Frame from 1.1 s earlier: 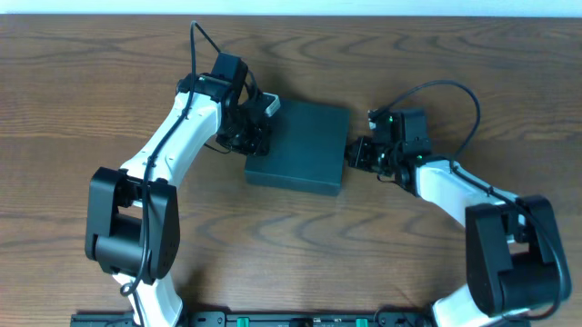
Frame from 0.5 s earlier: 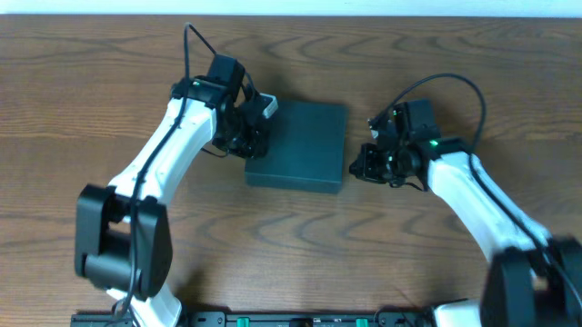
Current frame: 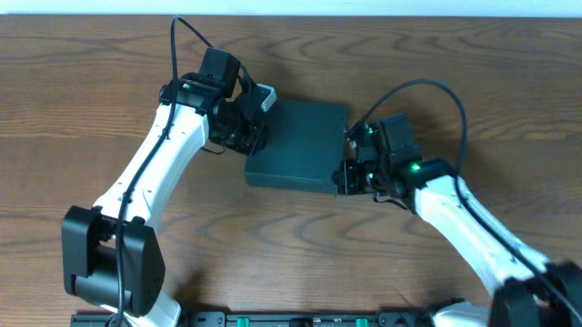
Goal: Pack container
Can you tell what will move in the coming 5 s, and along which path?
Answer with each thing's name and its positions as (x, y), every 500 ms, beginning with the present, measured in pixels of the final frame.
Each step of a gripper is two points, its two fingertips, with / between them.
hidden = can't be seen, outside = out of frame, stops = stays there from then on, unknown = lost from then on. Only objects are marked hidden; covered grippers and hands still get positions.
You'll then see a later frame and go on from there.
left gripper: (263, 145)/(256, 152) (261, 153)/(255, 159) (260, 186)/(257, 191) (260, 204)/(258, 209) (231, 210)/(228, 218) (208, 216)/(205, 226) (217, 215)/(214, 224) stops
right gripper: (333, 175)/(333, 181) (337, 177)/(338, 183) (343, 217)/(344, 222) (346, 242)/(347, 246) (346, 242)/(346, 246) (346, 242)/(346, 246) (346, 242)/(346, 246) (353, 236)/(354, 241) (365, 228)/(367, 236) stops

